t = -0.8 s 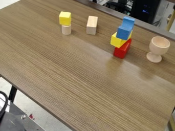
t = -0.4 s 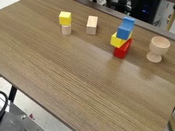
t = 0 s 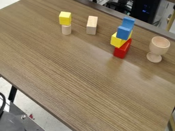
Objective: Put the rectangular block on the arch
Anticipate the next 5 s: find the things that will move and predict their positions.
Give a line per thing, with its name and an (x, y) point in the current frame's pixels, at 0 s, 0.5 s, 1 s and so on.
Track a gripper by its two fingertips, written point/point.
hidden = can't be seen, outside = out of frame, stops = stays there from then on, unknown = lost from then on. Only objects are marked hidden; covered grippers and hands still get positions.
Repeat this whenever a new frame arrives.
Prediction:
plain wooden rectangular block: (92, 25) (92, 25) (92, 25) (92, 25) (92, 25) (91, 25) (90, 25) (91, 15) (91, 5) hidden hidden
black robot gripper: outside outside (86, 9)/(104, 11) (85, 12)/(103, 14) (83, 17)/(101, 19) (83, 21)/(99, 23) (85, 22)/(96, 24) (85, 12)/(97, 13) (86, 1)/(98, 2) outside outside

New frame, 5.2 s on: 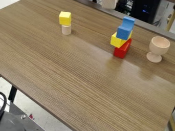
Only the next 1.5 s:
plain wooden rectangular block: (110, 1) (115, 6) (119, 12) (124, 18)

